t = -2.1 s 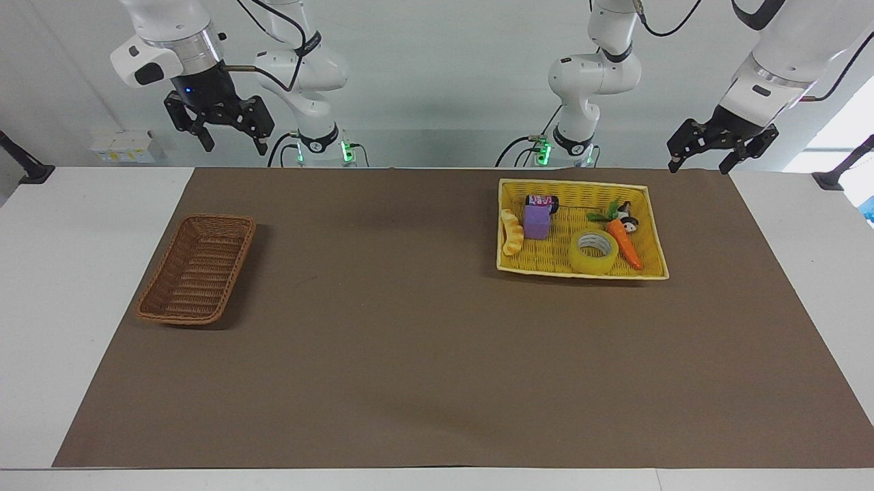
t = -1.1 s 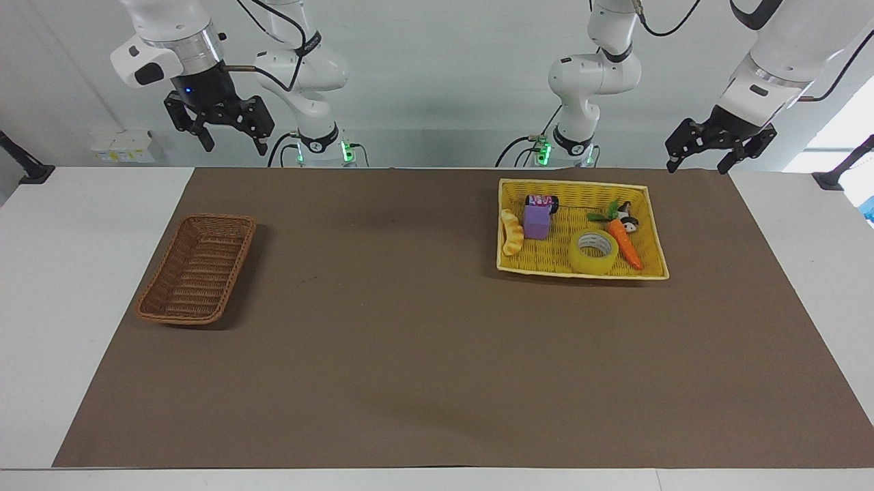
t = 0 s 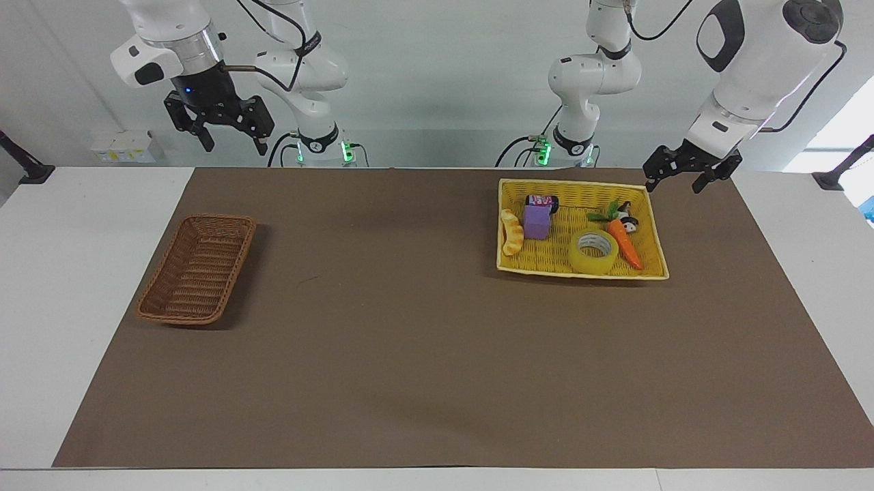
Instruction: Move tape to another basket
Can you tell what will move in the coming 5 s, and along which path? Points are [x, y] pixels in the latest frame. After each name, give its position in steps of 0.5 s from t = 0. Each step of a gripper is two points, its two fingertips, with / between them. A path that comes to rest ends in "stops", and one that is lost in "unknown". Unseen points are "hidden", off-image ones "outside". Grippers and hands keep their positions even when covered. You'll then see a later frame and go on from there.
yellow tape roll: [593, 252] [593, 252] [592, 252] [587, 252] [588, 247] [608, 220] [613, 211] [590, 214] [533, 212] [480, 201] [443, 191]
robot's left gripper: [651, 189]/[695, 189] [635, 212]/[676, 212] [606, 232]/[643, 234] [592, 254]/[610, 256] [602, 251]/[610, 252] [627, 213]/[636, 214] [631, 221]/[641, 222] [613, 221]/[622, 222] [546, 220]/[554, 222] [489, 210]/[496, 213] [453, 197]/[460, 199]
robot's right gripper: [213, 148]/[262, 151] [213, 148]/[262, 151] [213, 148]/[262, 151] [213, 148]/[262, 151] [213, 148]/[262, 151] [213, 148]/[262, 151] [213, 148]/[262, 151] [209, 148]/[259, 152] [282, 179]/[323, 175] [375, 211]/[405, 204] [401, 211]/[424, 197]

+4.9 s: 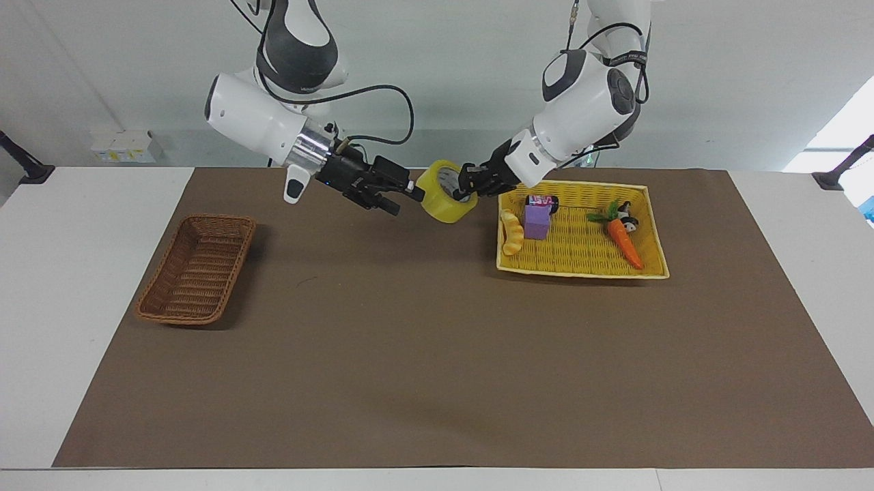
yellow tape roll: [445, 191] [430, 190] [422, 192] [396, 202] [354, 202] [261, 209] [197, 227] [165, 256] [180, 265] [191, 266] [200, 264]
robot's left gripper: [456, 199]/[464, 201] [440, 197]/[448, 198] [431, 198]/[438, 200] [428, 199]/[446, 203] [487, 210]/[515, 213] [572, 232]/[607, 231] [631, 199]/[676, 201] [644, 171]/[693, 174] [651, 172]/[699, 174] stops
robot's right gripper: [399, 210]/[422, 198] [406, 205]/[430, 188] [408, 202]/[428, 187] [415, 197]/[416, 196] [374, 198]/[374, 198] [276, 208]/[276, 208] [200, 226]/[200, 226] [180, 251]/[180, 251] [195, 260]/[195, 260] [194, 262]/[209, 257] [178, 256]/[220, 245]

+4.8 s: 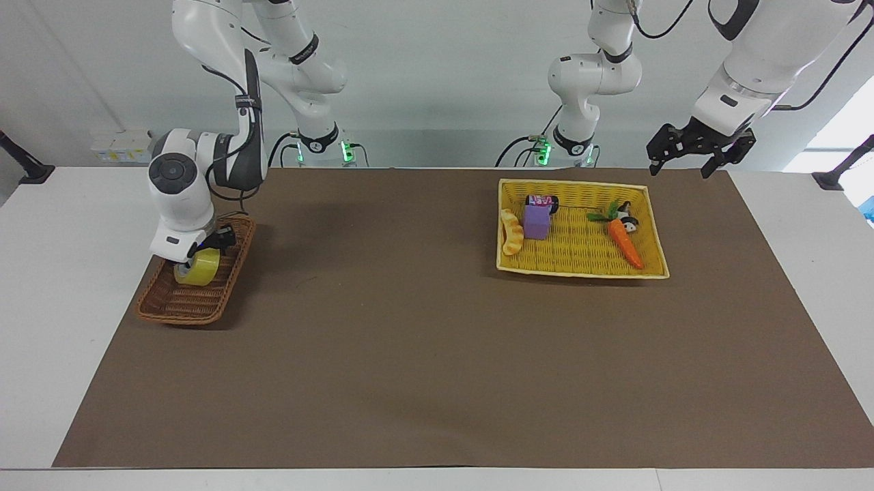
robot's right gripper: [188, 264]/[220, 253] [166, 246]/[213, 239] [173, 221]/[223, 223] [206, 185]/[253, 195] [213, 156]/[259, 168] [209, 135]/[258, 143] [207, 142]/[255, 151] [210, 141]/[258, 150] [210, 142]/[258, 151] [213, 141]/[261, 149] [216, 136]/[264, 144]

